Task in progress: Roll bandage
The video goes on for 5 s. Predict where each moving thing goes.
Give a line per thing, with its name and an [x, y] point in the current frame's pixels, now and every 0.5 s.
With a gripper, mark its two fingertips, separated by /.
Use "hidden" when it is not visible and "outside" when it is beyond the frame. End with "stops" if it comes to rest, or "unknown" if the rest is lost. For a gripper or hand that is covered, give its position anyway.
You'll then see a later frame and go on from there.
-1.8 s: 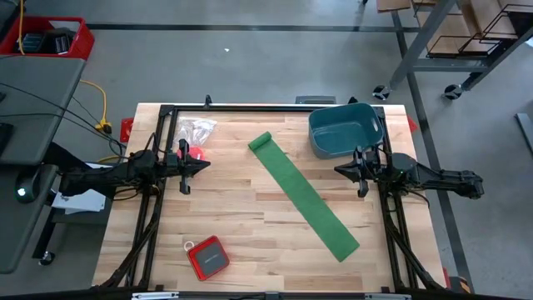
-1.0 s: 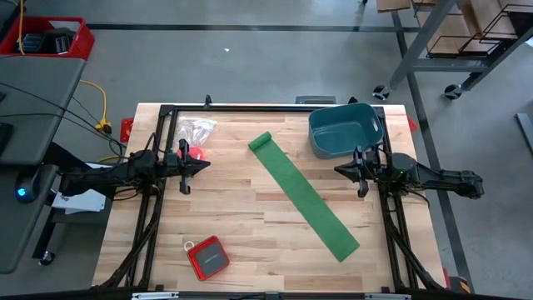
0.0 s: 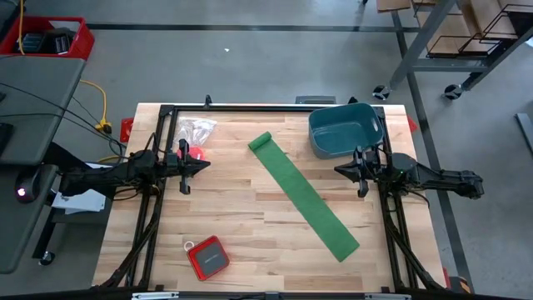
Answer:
robot's left gripper: [210, 164]/[210, 164] [210, 164]/[210, 164] [210, 164]/[210, 164] [210, 164]/[210, 164] [210, 164]/[210, 164] [210, 164]/[210, 164] [206, 160]/[206, 160] [216, 120]/[216, 120] [247, 131]/[252, 132] [254, 130]/[254, 131] [255, 134]/[255, 134]
robot's right gripper: [334, 169]/[334, 169] [334, 169]/[334, 169] [334, 169]/[334, 169] [334, 169]/[334, 169] [344, 148]/[344, 148] [342, 132]/[342, 132] [299, 113]/[299, 113] [283, 95]/[283, 95] [294, 99]/[294, 99] [314, 100]/[314, 100] [316, 98]/[316, 98]

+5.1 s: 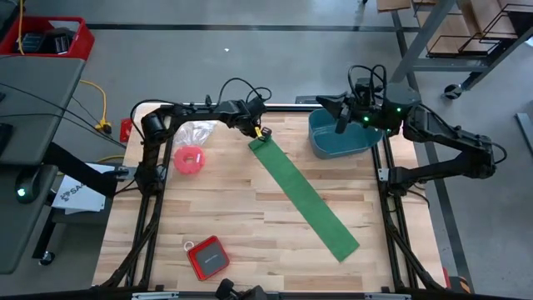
green bandage: [304, 197] [307, 202] [316, 212] [317, 213] [317, 213] [318, 214] stops
robot's left gripper: [256, 134]/[256, 134] [270, 151]/[270, 151] [285, 141]/[285, 141] [279, 163]/[279, 163] [280, 164]/[280, 164] [281, 170]/[281, 170] [306, 175]/[306, 175] [280, 164]/[280, 164] [281, 169]/[281, 169] [279, 178]/[279, 178] [276, 184]/[276, 184]
robot's right gripper: [316, 98]/[316, 98] [316, 98]/[316, 98] [317, 97]/[317, 97] [341, 156]/[341, 156] [359, 162]/[359, 162] [362, 161]/[362, 161] [362, 165]/[362, 165] [335, 229]/[335, 229] [339, 251]/[339, 251] [349, 256]/[349, 256] [360, 260]/[360, 260]

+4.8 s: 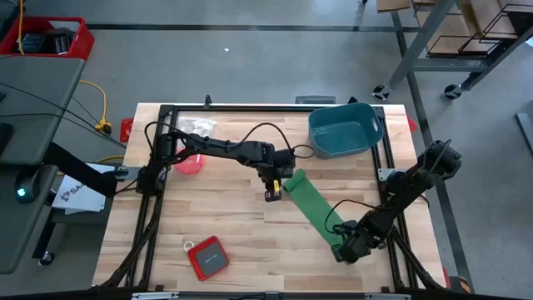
green bandage: [321, 217] [322, 217] [324, 216] [326, 216] [326, 217] [326, 217] [330, 220] [334, 223] stops
robot's left gripper: [277, 186]/[277, 186] [280, 172]/[280, 172] [281, 170]/[281, 170] [286, 170]/[286, 170] [291, 174]/[291, 174] [291, 178]/[291, 178] [295, 182]/[295, 182] [314, 178]/[314, 178] [300, 144]/[300, 144] [285, 105]/[285, 105] [281, 115]/[281, 115]
robot's right gripper: [354, 259]/[354, 259] [350, 249]/[350, 249] [357, 245]/[357, 245] [361, 244]/[361, 244] [360, 244]/[360, 244] [360, 244]/[360, 244] [360, 244]/[360, 244] [357, 243]/[357, 243] [343, 222]/[343, 222] [311, 189]/[311, 189] [306, 193]/[306, 193]

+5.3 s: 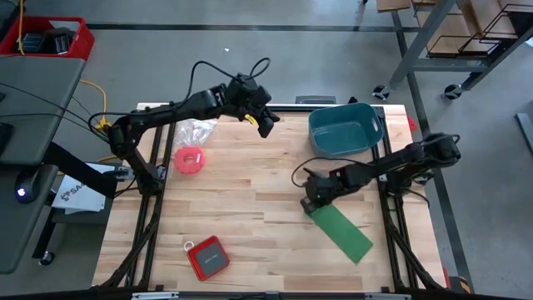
green bandage: [337, 227] [340, 230] [338, 229] [339, 230] [340, 231] [340, 231] [340, 231] [342, 232] [344, 234] stops
robot's left gripper: [279, 119]/[279, 119] [279, 119]/[279, 119] [281, 126]/[281, 126] [285, 150]/[285, 150] [288, 159]/[288, 159] [299, 191]/[299, 191] [310, 201]/[310, 201] [316, 208]/[316, 208] [336, 222]/[336, 222] [305, 168]/[305, 168] [285, 149]/[285, 149]
robot's right gripper: [312, 205]/[312, 205] [334, 225]/[334, 225] [358, 248]/[358, 248] [362, 250]/[362, 250] [364, 254]/[364, 254] [364, 255]/[364, 255] [364, 257]/[364, 257] [361, 258]/[361, 258] [350, 257]/[350, 257] [349, 225]/[349, 225] [328, 219]/[328, 219]

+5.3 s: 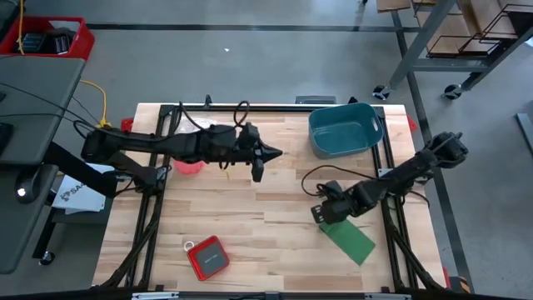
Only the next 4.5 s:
green bandage: [346, 236] [347, 238] [350, 241] [352, 244] [355, 247] [358, 250] [358, 251] [359, 252] [361, 254] [361, 256]
robot's right gripper: [322, 209]/[322, 209] [327, 219]/[327, 219] [356, 244]/[356, 244] [345, 230]/[345, 230] [335, 229]/[335, 229] [367, 257]/[367, 257] [352, 244]/[352, 244] [350, 239]/[350, 239] [372, 255]/[372, 255] [365, 259]/[365, 259]

